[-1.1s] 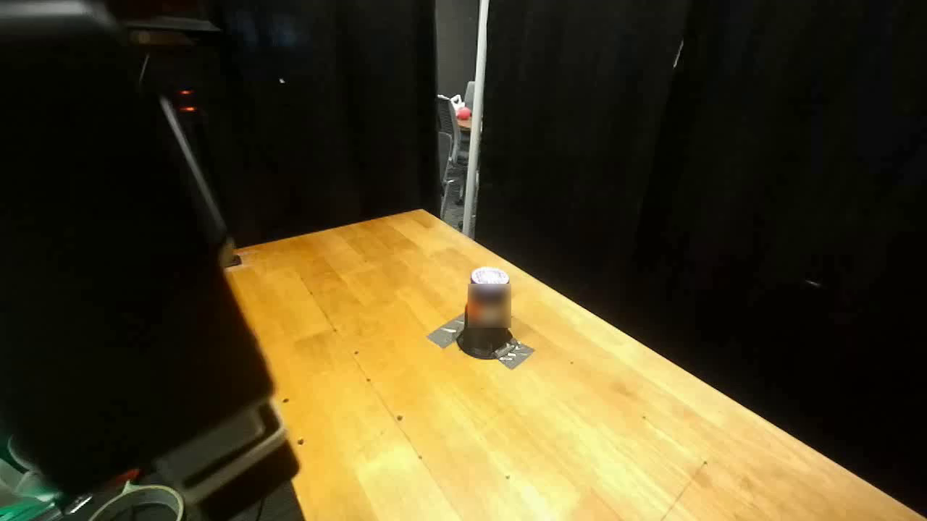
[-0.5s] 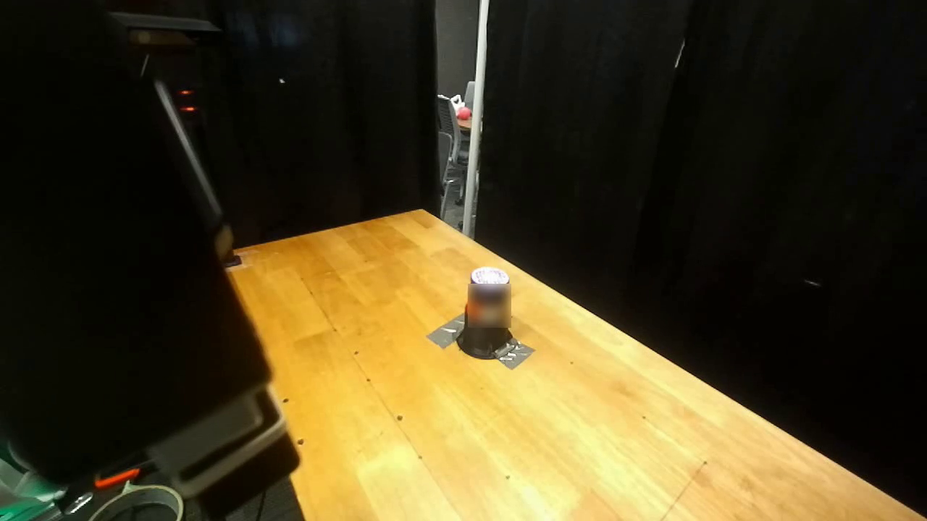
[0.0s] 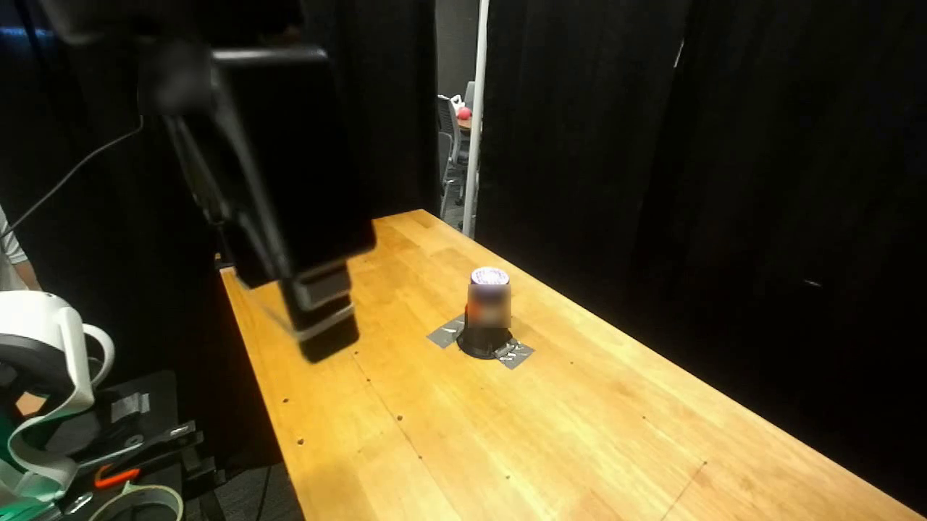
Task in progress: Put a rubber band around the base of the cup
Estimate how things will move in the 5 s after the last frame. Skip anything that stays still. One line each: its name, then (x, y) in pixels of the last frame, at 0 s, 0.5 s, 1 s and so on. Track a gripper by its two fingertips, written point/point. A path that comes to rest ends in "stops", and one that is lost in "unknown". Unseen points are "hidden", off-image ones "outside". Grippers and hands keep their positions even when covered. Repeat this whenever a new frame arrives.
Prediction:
rubber band: (294, 307) (342, 280) (391, 253) (437, 228) (459, 243) (480, 257) (497, 271) (503, 282) (509, 283) (519, 289) (494, 293)
gripper: (329, 360)/(264, 292) (405, 263)/(341, 237) (431, 258)/(384, 230) (461, 245)/(421, 222) (491, 255)/(452, 234) (509, 268)/(471, 248) (517, 288)/(479, 266) (521, 300)/(484, 278) (528, 298)/(491, 276) (536, 306)/(499, 284) (517, 302)/(480, 278)

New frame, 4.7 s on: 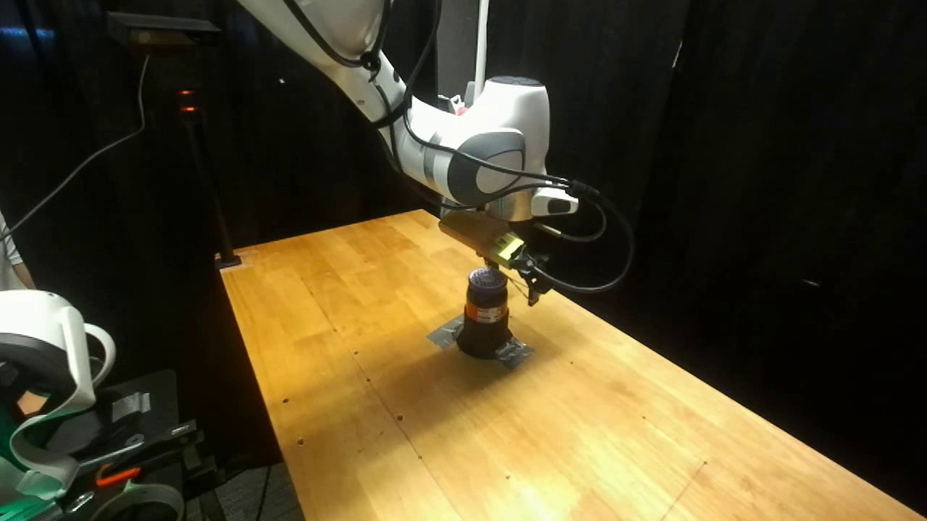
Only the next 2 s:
rubber band: (514, 287) (476, 299) (470, 308) (477, 311) (487, 313)
gripper: (532, 303)/(495, 280) (497, 315)/(459, 289) (482, 326)/(445, 301) (474, 319)/(459, 309) (463, 279)/(460, 277)

